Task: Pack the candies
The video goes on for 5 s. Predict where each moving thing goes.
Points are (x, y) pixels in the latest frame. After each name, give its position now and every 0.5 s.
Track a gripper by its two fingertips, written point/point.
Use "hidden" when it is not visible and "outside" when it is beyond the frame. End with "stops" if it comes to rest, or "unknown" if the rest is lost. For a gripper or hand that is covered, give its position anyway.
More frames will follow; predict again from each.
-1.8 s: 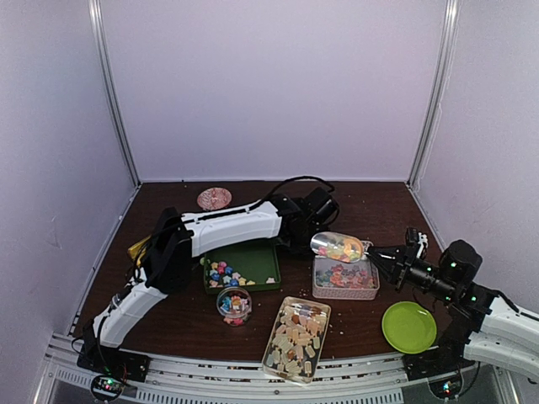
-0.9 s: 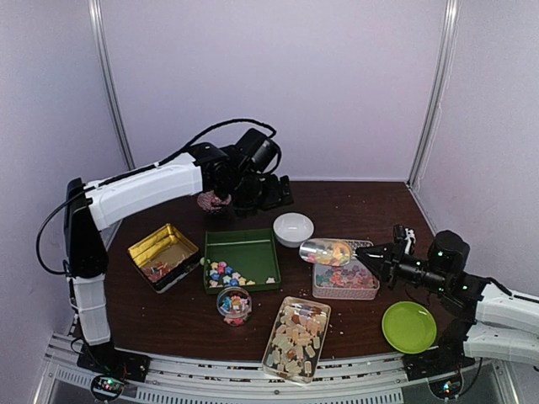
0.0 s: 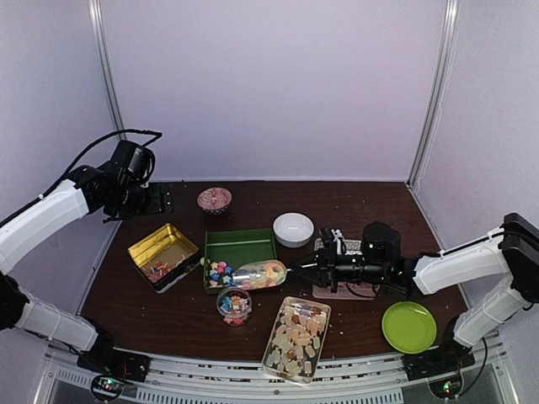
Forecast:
metal scoop: (269, 274) (266, 277) (268, 283) (268, 282) (269, 281) (281, 250) (299, 227) (299, 223) (295, 223) stops
robot's left gripper: (139, 207)/(172, 202) (143, 211)/(175, 208) (144, 212)/(176, 209) (145, 213)/(177, 209) (145, 214)/(177, 210) (152, 216)/(179, 209) (220, 214)/(229, 225) (245, 215)/(250, 226) (258, 216)/(260, 224) (252, 216)/(255, 223) (250, 219)/(254, 228)
robot's right gripper: (290, 266)/(290, 268) (283, 270)/(284, 272) (281, 274)/(283, 275) (279, 271)/(281, 272) (280, 270)/(282, 271) (295, 233)/(296, 234) (327, 223)/(327, 222) (329, 217)/(329, 216) (321, 220)/(321, 219) stops

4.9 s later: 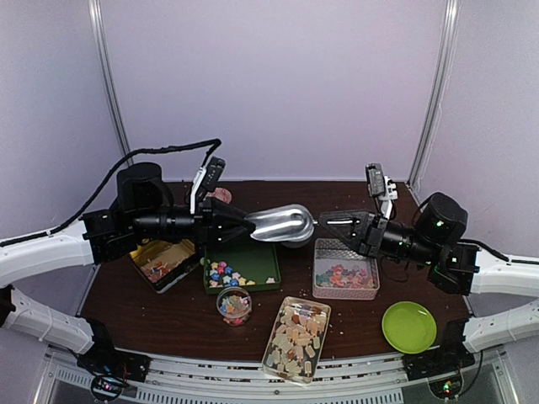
metal scoop: (292, 222) (292, 222) (292, 217) (293, 214) (293, 210) (326, 218) (340, 261) (353, 266) (364, 259) (372, 255) (375, 253)
robot's left gripper: (250, 219)/(254, 228) (251, 222)/(253, 226) (254, 222)/(254, 222) (255, 219)/(255, 219) (254, 216)/(256, 218) (226, 224)/(248, 234) (262, 282)/(278, 300) (278, 295)/(289, 306) (287, 294)/(299, 309) (298, 291)/(301, 311) (301, 302)/(302, 312)
robot's right gripper: (319, 218)/(319, 218) (318, 219)/(318, 218) (318, 214)/(318, 213) (316, 208)/(317, 206) (316, 203)/(317, 202) (347, 203)/(348, 203) (352, 265)/(354, 265) (367, 258)/(369, 258) (378, 254)/(379, 255) (387, 249)/(388, 249) (391, 247)/(393, 248)

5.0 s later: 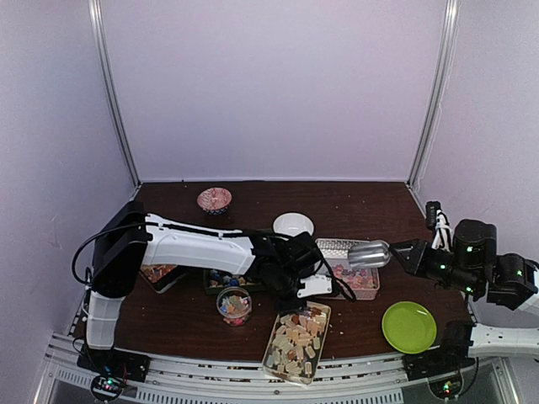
metal scoop: (376, 253) (376, 253) (378, 249) (374, 234) (355, 214) (335, 206) (319, 209) (310, 216) (310, 218) (314, 201) (313, 208)
gold tin of pale candies: (296, 340) (308, 337) (298, 315) (287, 251) (284, 229) (284, 223) (286, 225) (283, 228) (278, 234) (278, 221) (280, 226)
robot's left gripper: (301, 303)/(302, 311) (303, 303)/(303, 303) (276, 279)/(276, 279) (248, 247)/(249, 247) (255, 244)/(255, 244) (253, 241)/(253, 241) (252, 240)/(252, 240) (248, 241)/(248, 240) (242, 246)/(242, 246) (244, 238)/(244, 238) (243, 241)/(243, 241)
robot's right gripper: (391, 247)/(393, 248) (391, 247)/(393, 247) (394, 243)/(395, 243) (388, 227)/(390, 227) (381, 195)/(383, 196) (346, 188)/(348, 189) (326, 197)/(329, 196) (316, 203)/(319, 203) (308, 215)/(311, 215) (323, 189)/(326, 189) (321, 198)/(324, 198)

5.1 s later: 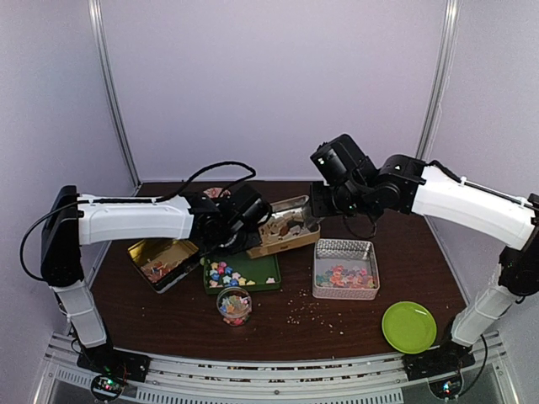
metal scoop: (312, 210) (304, 219) (299, 224) (314, 208) (310, 218) (303, 237) (290, 244) (279, 248) (275, 249) (277, 253) (279, 257)
gold tin of pale candies: (280, 227) (282, 232) (278, 234) (280, 228) (280, 232) (270, 247) (267, 247) (268, 247) (267, 248) (274, 252) (280, 256)
robot's left gripper: (244, 239)/(244, 239) (245, 241)/(245, 241) (240, 246)/(240, 246) (243, 240)/(243, 240) (243, 241)/(243, 241) (232, 248)/(232, 248) (230, 248)/(230, 248) (231, 250)/(232, 250) (231, 250)/(231, 250) (233, 249)/(233, 249) (246, 257)/(246, 257)
robot's right gripper: (319, 198)/(322, 198) (312, 205)/(315, 204) (304, 217)/(307, 217) (323, 197)/(326, 197) (316, 210)/(318, 210) (310, 230)/(312, 231) (299, 239)/(301, 241) (290, 244)/(292, 246) (284, 245)/(285, 246) (285, 246)/(286, 248) (293, 255)/(294, 257)

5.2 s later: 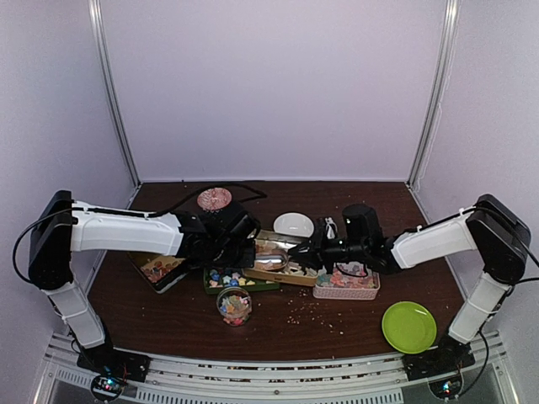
metal scoop: (280, 258) (280, 255) (277, 265) (273, 278) (269, 292) (266, 288) (267, 277) (289, 258) (322, 247) (348, 239) (351, 241)
gold tin of pale candies: (283, 258) (279, 255) (267, 244) (254, 232) (241, 220) (231, 217) (225, 214) (229, 205) (245, 198) (259, 194) (267, 205)
robot's left gripper: (247, 256)/(247, 256) (244, 252)/(244, 252) (230, 242)/(230, 242) (217, 223)/(217, 223) (204, 226)/(204, 226) (191, 225)/(191, 225) (188, 225)/(188, 225) (194, 209)/(194, 209) (216, 196)/(216, 196) (229, 193)/(229, 193) (238, 210)/(238, 210)
robot's right gripper: (289, 254)/(290, 255) (290, 250)/(291, 252) (298, 241)/(299, 243) (303, 247)/(303, 249) (285, 282)/(287, 284) (275, 273)/(276, 274) (270, 270)/(273, 270) (306, 239)/(308, 239) (346, 243)/(348, 243) (365, 236)/(367, 236) (367, 239)/(368, 240)

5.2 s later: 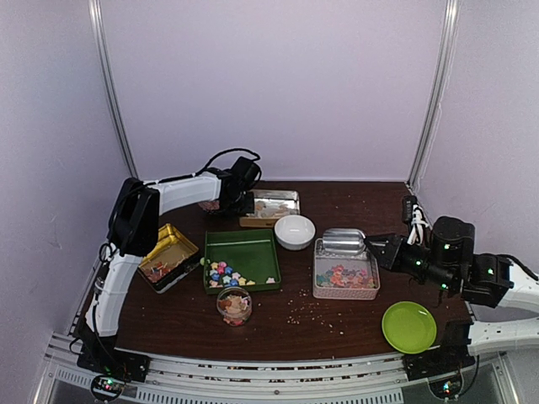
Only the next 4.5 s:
metal scoop: (352, 242) (338, 254) (328, 264) (321, 274) (314, 284) (311, 290) (312, 290) (308, 292) (314, 289) (312, 290)
robot's left gripper: (241, 211)/(241, 211) (238, 212)/(255, 211) (188, 136)/(222, 133) (147, 159)/(182, 163) (154, 170)/(188, 174) (157, 171)/(191, 175) (163, 175)/(197, 181) (162, 206)/(194, 210) (160, 240)/(189, 239) (186, 245)/(212, 244)
robot's right gripper: (367, 239)/(368, 240) (365, 241)/(366, 241) (334, 283)/(336, 282) (324, 267)/(326, 267) (312, 271)/(318, 271) (312, 281)/(324, 279) (351, 266)/(364, 266) (324, 273)/(336, 272) (342, 242)/(354, 244) (365, 235)/(376, 239)

